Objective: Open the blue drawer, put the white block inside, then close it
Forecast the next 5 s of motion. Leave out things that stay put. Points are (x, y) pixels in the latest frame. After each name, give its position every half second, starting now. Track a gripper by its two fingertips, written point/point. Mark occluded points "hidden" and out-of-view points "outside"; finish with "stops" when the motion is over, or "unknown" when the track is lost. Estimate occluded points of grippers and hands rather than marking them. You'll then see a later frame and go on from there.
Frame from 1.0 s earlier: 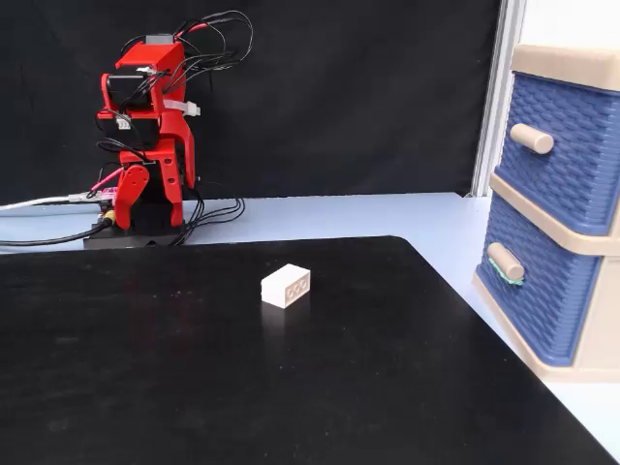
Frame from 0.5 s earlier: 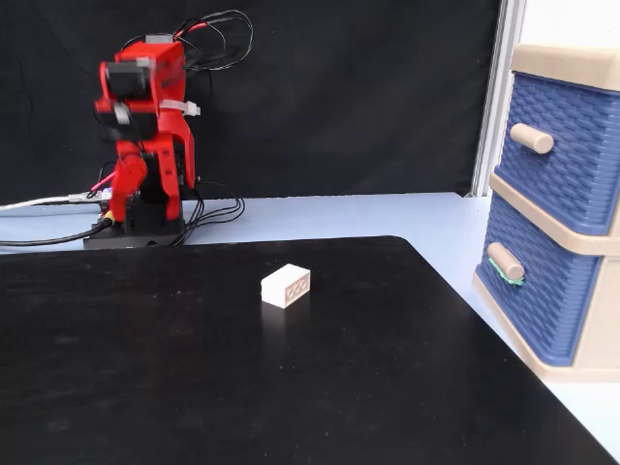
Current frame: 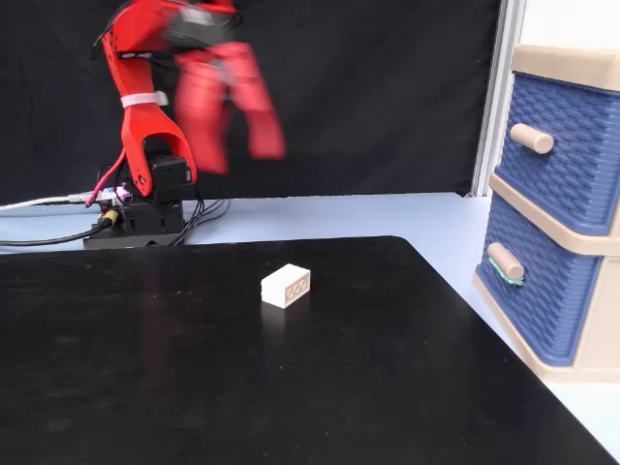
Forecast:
white block: (286, 286) (286, 286) (286, 286) (286, 286) (286, 286) (286, 286) (286, 286) (285, 285) (283, 283) (282, 282) (387, 112)
blue drawer with green-banded handle: (573, 274) (573, 274) (570, 274) (566, 274) (562, 273) (530, 270) (498, 268) (485, 266) stops
red robot gripper: (217, 172)/(271, 157) (419, 261)/(446, 204) (442, 267)/(465, 220) (465, 274)/(485, 235) (488, 280)/(505, 251) (387, 255)/(414, 242) (286, 229)/(323, 232) (250, 233)/(289, 244) (257, 257)/(294, 270) (264, 281)/(298, 295) (365, 134)/(418, 105)

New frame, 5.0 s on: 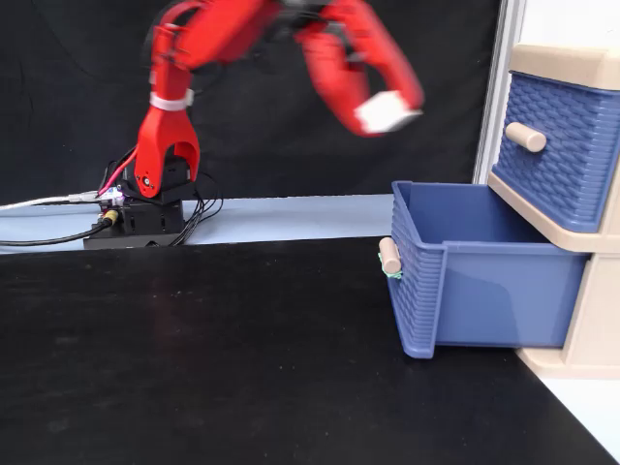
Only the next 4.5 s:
white block: (387, 112) (456, 239) hidden hidden hidden hidden hidden hidden hidden hidden
blue drawer with green-banded handle: (485, 266) (485, 266) (485, 266) (486, 266) (561, 271) (572, 271) stops
red robot gripper: (365, 134)/(418, 105) (427, 193)/(474, 168) (289, 171)/(355, 159) (325, 251)/(386, 251) (443, 267)/(499, 241) (404, 224)/(467, 194) (245, 224)/(304, 212) (119, 225)/(173, 227) (121, 231)/(172, 233) (119, 233)/(171, 233)

